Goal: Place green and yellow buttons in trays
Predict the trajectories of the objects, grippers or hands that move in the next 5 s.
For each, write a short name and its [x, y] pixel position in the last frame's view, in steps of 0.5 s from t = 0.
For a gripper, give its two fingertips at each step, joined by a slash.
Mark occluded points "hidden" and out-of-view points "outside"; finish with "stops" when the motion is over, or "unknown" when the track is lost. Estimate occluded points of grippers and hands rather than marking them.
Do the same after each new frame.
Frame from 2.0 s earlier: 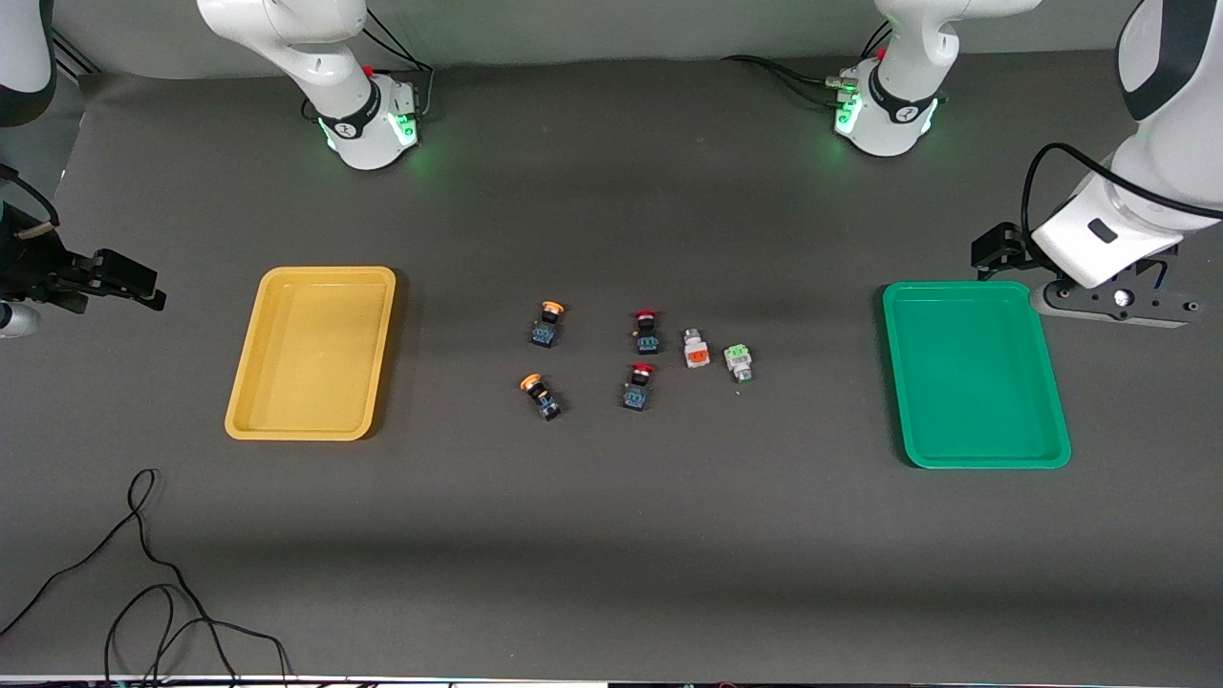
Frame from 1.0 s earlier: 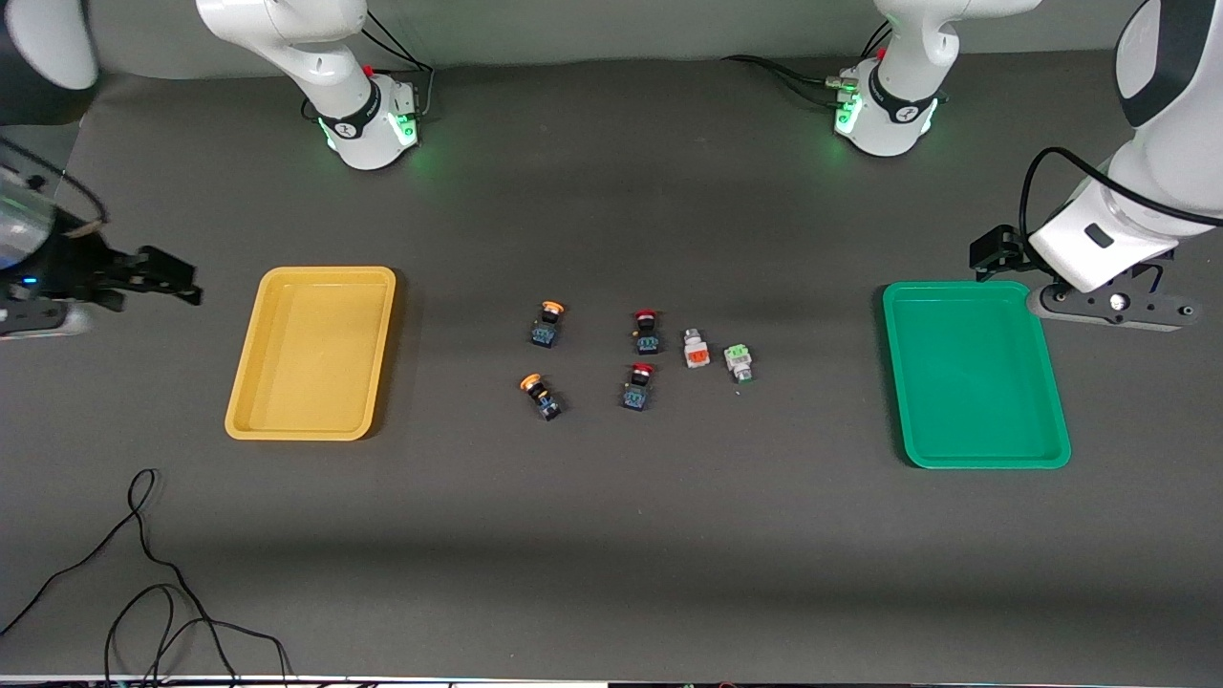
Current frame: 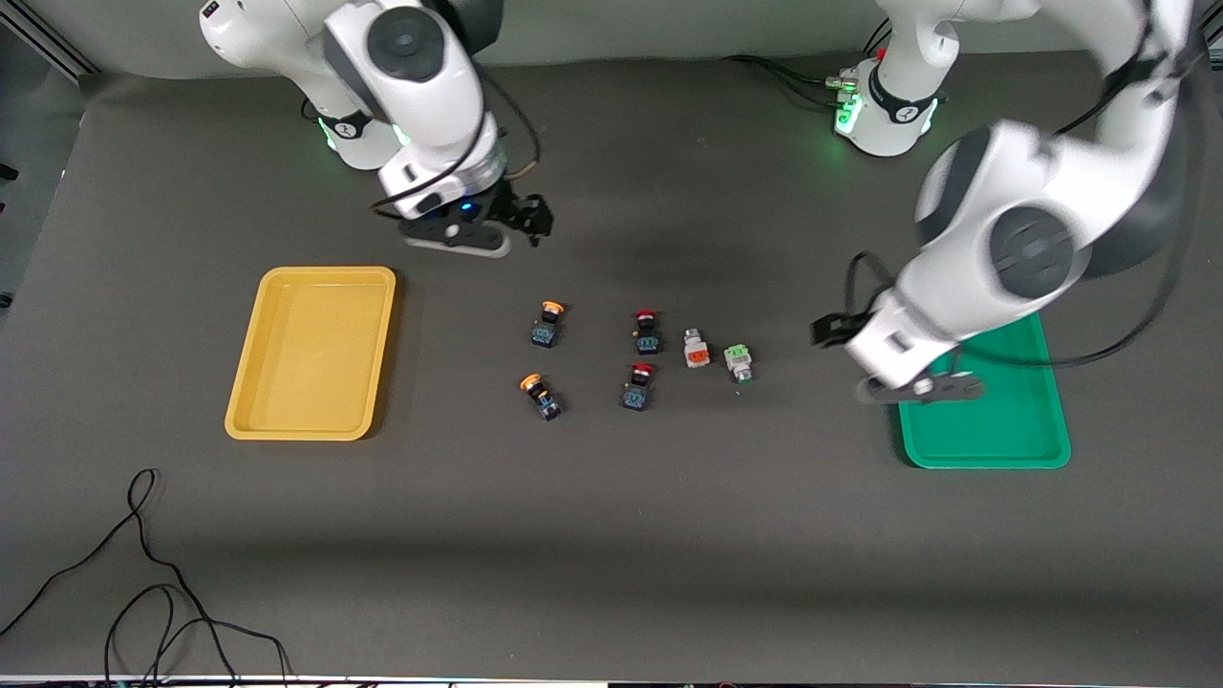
yellow-capped black button: [547, 323] [547, 323] [547, 323] [549, 321] [558, 315] hidden [331, 344] [304, 356] [279, 367] [285, 373] hidden
green and white button: [738, 361] hidden hidden hidden [812, 334] [960, 336] [1000, 351] [992, 351] [984, 350] hidden hidden
robot's left gripper: [830, 340]/[897, 339] [761, 381]/[816, 377] [720, 370]/[768, 364] [725, 365]/[761, 361] [776, 352]/[800, 348] [956, 335]/[981, 340] [987, 351]/[1009, 358] [975, 350]/[997, 357] [966, 340]/[1016, 353] [835, 327]/[892, 331] [719, 347]/[771, 341]
robot's right gripper: [473, 234]/[533, 243] [497, 261]/[549, 271] [514, 317]/[559, 327] [525, 331]/[561, 339] [535, 334]/[554, 338] [486, 308]/[511, 312] [276, 358]/[304, 357] [244, 372]/[267, 368] [271, 381]/[291, 376] [254, 397]/[299, 384] [220, 407]/[275, 394]

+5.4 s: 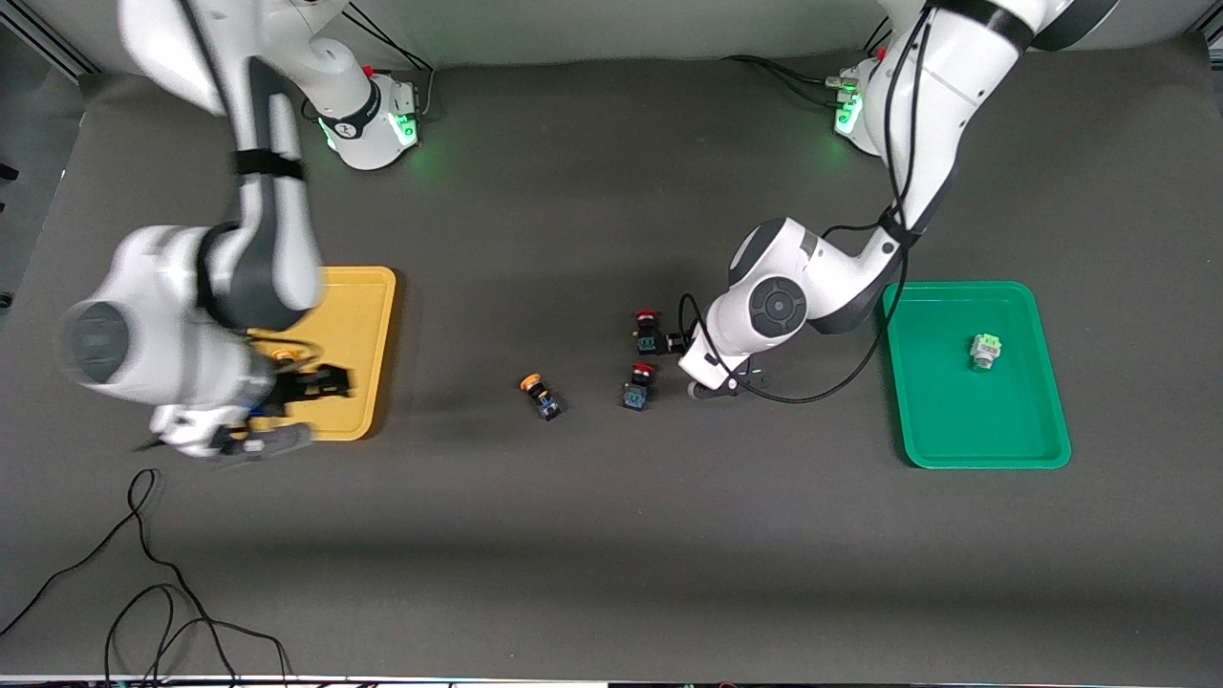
yellow-capped black button: [541, 396] [541, 396] hidden hidden hidden hidden [429, 361] [305, 356] [327, 354] [345, 356] [352, 357]
orange and white button: hidden hidden [726, 354] [820, 322] [927, 337] [952, 346] [926, 347] stops
robot's left gripper: [666, 349]/[713, 341] [680, 357]/[724, 350] [696, 363]/[717, 359] [813, 342]/[840, 339] [964, 340]/[992, 344] [936, 355]/[960, 360] [914, 348]/[936, 353] [939, 343]/[993, 351] [1042, 281]/[1123, 287] [1016, 275]/[1096, 273] [981, 288]/[1059, 283]
robot's right gripper: [286, 410]/[343, 392] [441, 408]/[495, 387] [509, 399]/[561, 383] [520, 417]/[569, 403] [536, 417]/[561, 410] [523, 402]/[542, 399] [429, 392]/[451, 391] [291, 383]/[311, 380] [321, 377]/[338, 375] [332, 377]/[357, 374] [301, 387]/[350, 378]

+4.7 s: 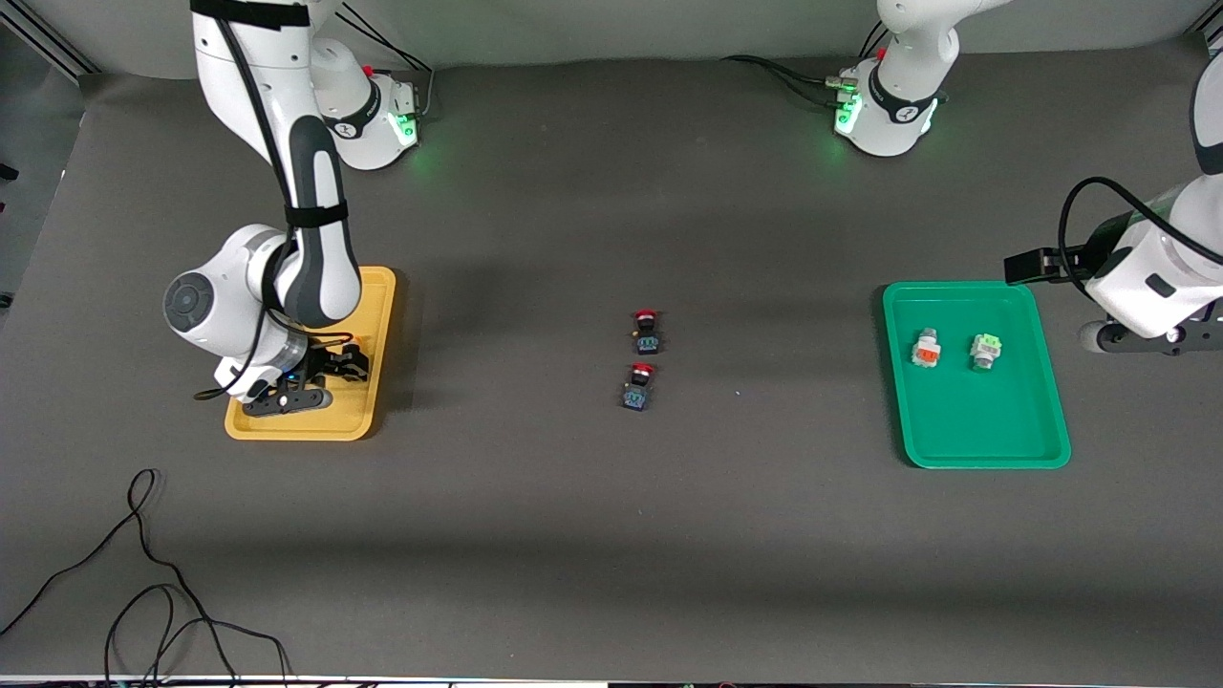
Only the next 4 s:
robot's left gripper: [1012, 277]/[1091, 273] [985, 295]/[1063, 292] [983, 295]/[1063, 292] [986, 303]/[1065, 301] [980, 306]/[1062, 302] [950, 294]/[1030, 294] [952, 292]/[1032, 292] [941, 299]/[1019, 300] [990, 293]/[1068, 292]
robot's right gripper: [323, 382]/[361, 376] [287, 387]/[339, 377] [244, 374]/[304, 360] [220, 346]/[290, 338] [152, 302]/[223, 296] [110, 288]/[179, 286] [106, 290]/[175, 289] stops

